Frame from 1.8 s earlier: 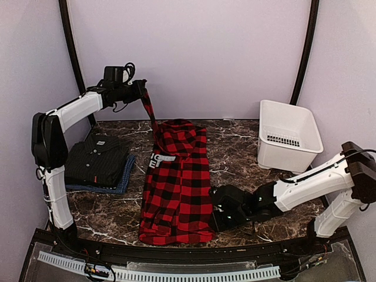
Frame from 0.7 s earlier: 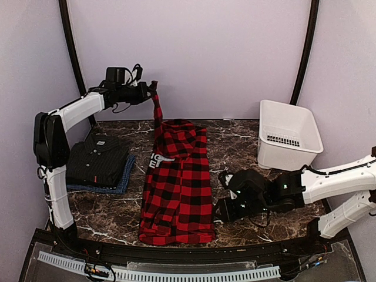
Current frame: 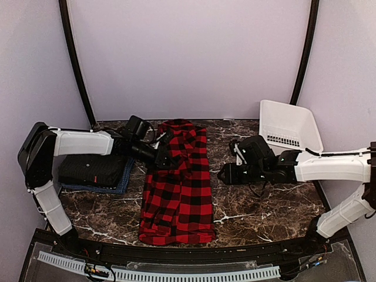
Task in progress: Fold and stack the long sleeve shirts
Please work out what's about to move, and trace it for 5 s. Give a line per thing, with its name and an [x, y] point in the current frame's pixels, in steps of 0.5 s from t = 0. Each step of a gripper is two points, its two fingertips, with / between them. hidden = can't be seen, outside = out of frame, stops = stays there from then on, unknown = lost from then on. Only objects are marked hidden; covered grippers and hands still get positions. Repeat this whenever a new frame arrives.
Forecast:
robot's left gripper: [178, 168]/[178, 168] [185, 186]/[185, 186] [187, 190]/[188, 190] [185, 175]/[186, 175] [192, 188]/[192, 188] [184, 210]/[192, 215] [173, 199]/[180, 200] [170, 202]/[178, 201] [174, 203]/[177, 202] stops
robot's right gripper: [219, 175]/[228, 175] [215, 176]/[224, 175] [215, 178]/[224, 178] [217, 179]/[226, 179] [218, 179]/[227, 179] [210, 184]/[220, 183] [197, 206]/[206, 202] [193, 209]/[201, 205] [197, 212]/[199, 211] [201, 213]/[201, 213] [203, 216]/[206, 215]

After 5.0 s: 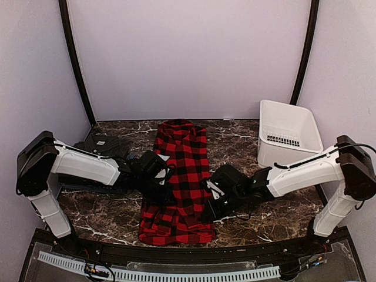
robot's left gripper: [176, 203]/[177, 203] [166, 173]/[171, 173] [182, 152]/[185, 151] [180, 148]/[183, 147] [181, 135]/[184, 134] [165, 128]/[168, 127] [158, 134]/[161, 132] [159, 131]/[161, 130] [169, 118]/[172, 117] [171, 134]/[174, 132] [168, 132]/[170, 130]
robot's right gripper: [203, 216]/[206, 215] [197, 202]/[203, 200] [191, 213]/[195, 211] [191, 216]/[196, 214] [196, 213]/[200, 211] [191, 168]/[196, 167] [189, 146]/[194, 147] [186, 126]/[188, 127] [188, 132]/[188, 132] stops

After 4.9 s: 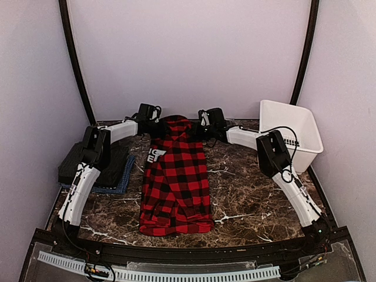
robot's left gripper: [168, 132]/[170, 130] [167, 122]/[171, 119] [162, 129]/[167, 126] [151, 178]/[155, 176] [146, 206]/[151, 204] [173, 192]/[178, 190] [201, 200]/[206, 199] [200, 204]/[205, 204] [202, 204]/[207, 203] [203, 203]/[208, 202] [204, 193]/[210, 192]
robot's right gripper: [188, 132]/[189, 133] [189, 123]/[191, 124] [190, 151]/[193, 151] [196, 188]/[200, 188] [200, 215]/[205, 214] [213, 214]/[219, 213] [216, 223]/[222, 221] [208, 226]/[213, 224] [211, 225]/[211, 225] [212, 235]/[213, 234] [212, 226]/[216, 224]

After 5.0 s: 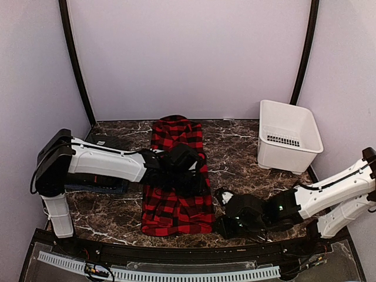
robot's left gripper: [204, 193]/[210, 192] [161, 200]/[166, 199] [134, 214]/[139, 212] [133, 224]/[138, 222] [139, 216]/[143, 214] [144, 218]/[148, 217] [150, 231]/[153, 230] [141, 235]/[145, 234] [133, 218]/[139, 216] [139, 220]/[145, 218] [144, 220]/[149, 217]
robot's right gripper: [212, 226]/[216, 224] [209, 225]/[212, 224] [211, 228]/[214, 227] [205, 215]/[210, 215] [152, 199]/[154, 199] [142, 209]/[142, 209] [141, 209]/[142, 209] [141, 209]/[142, 209] [154, 191]/[158, 191] [208, 201]/[214, 201] [208, 209]/[215, 209]

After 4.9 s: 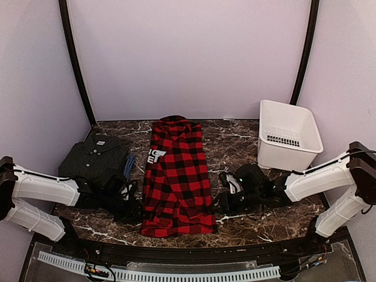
red and black plaid shirt: [177, 180] [177, 180] [177, 180] [177, 182] [176, 182] [176, 173] [176, 168] [176, 162] stops
robot's left gripper: [143, 220]/[149, 217] [146, 220]/[151, 217] [148, 220]/[151, 218] [151, 221]/[151, 221] [151, 219]/[152, 219] [150, 192]/[151, 191] [154, 183]/[154, 182] [154, 178]/[154, 178] [153, 178]/[156, 167] [148, 169]/[154, 157] [147, 160]/[154, 153]
robot's right gripper: [209, 208]/[216, 208] [207, 213]/[214, 213] [203, 213]/[208, 214] [206, 219]/[206, 219] [202, 211]/[202, 211] [199, 186]/[199, 186] [198, 176]/[198, 176] [201, 172]/[201, 172] [198, 164]/[206, 173] [199, 162]/[209, 167] [202, 172]/[209, 170]

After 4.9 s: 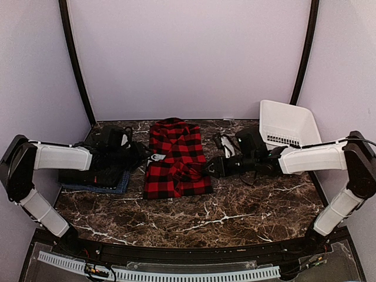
robot's left gripper: [147, 160]/[154, 153] [146, 167]/[154, 163] [152, 165]/[156, 163] [154, 161]/[154, 161] [153, 161]/[154, 160] [153, 159]/[154, 159] [154, 156]/[154, 156] [152, 157]/[153, 156] [153, 160]/[154, 159] [151, 161]/[152, 161] [148, 160]/[148, 160]
robot's right gripper: [202, 170]/[209, 169] [202, 186]/[203, 186] [195, 170]/[196, 169] [195, 152]/[197, 152] [198, 152]/[201, 152] [186, 174]/[189, 174] [177, 163]/[180, 163] [177, 165]/[180, 165] [170, 160]/[175, 161] [174, 154]/[181, 154] [175, 146]/[181, 146]

